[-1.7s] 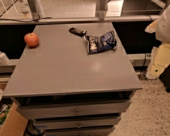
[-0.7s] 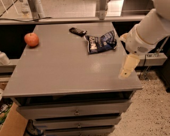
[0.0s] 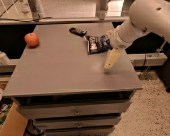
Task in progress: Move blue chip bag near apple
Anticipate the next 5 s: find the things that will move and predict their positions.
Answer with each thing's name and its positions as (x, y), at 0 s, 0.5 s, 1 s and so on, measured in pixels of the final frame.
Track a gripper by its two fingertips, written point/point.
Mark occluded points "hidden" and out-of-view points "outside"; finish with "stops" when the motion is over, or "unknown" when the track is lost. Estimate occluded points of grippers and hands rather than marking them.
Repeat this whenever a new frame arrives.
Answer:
blue chip bag: (101, 43) (101, 43) (101, 42) (101, 40) (100, 37) (93, 37) (84, 37) (79, 37) (74, 35) (65, 33) (59, 32)
robot gripper: (107, 67)/(107, 33) (104, 61)/(103, 29) (102, 54)/(101, 28) (101, 48)/(99, 30) (99, 41)/(98, 32) (92, 39)/(90, 31) (83, 38)/(81, 30) (78, 39)/(76, 30) (72, 37)/(70, 29) (64, 34)/(63, 26) (58, 34)/(56, 26)

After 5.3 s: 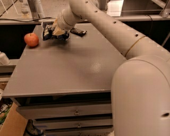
blue chip bag: (55, 32) (52, 31) (50, 31) (49, 32) stops
red apple: (32, 40) (32, 40) (31, 40) (30, 40) (29, 40) stops
robot gripper: (54, 34)/(53, 26) (51, 33)/(49, 26) (49, 34)/(47, 26) (48, 35)/(46, 27) (47, 36)/(45, 28) (48, 40)/(45, 23) (48, 44)/(45, 18) (49, 45)/(45, 16) stops

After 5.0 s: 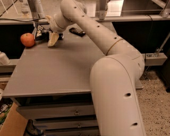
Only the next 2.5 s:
robot gripper: (50, 45)/(46, 16) (50, 44)/(45, 14) (49, 39)/(42, 6) (54, 37)/(47, 4) (68, 33)/(62, 1) (80, 29)/(76, 0)

